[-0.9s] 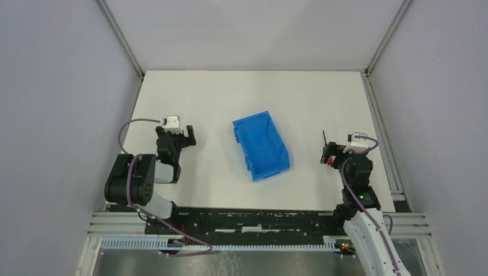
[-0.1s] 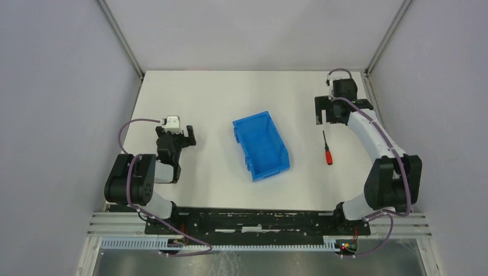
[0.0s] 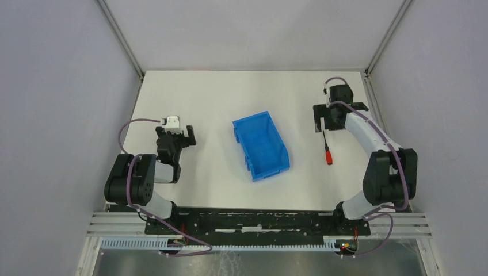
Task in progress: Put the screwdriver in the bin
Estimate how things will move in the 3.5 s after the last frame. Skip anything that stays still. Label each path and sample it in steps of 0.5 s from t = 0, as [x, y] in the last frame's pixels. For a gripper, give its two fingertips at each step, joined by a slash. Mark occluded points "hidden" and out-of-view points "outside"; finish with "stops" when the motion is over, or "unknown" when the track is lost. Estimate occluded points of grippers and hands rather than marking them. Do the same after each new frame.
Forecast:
red-handled screwdriver: [327, 149] [329, 140] [323, 111] [266, 126] [264, 144] [264, 153] stops
right gripper: [318, 132]/[339, 130] [325, 138]/[334, 137] [321, 114]/[327, 112] [267, 133]/[273, 130] [265, 148]/[271, 146] [262, 147]/[274, 143] [287, 145]/[314, 143] [314, 161]/[350, 162]

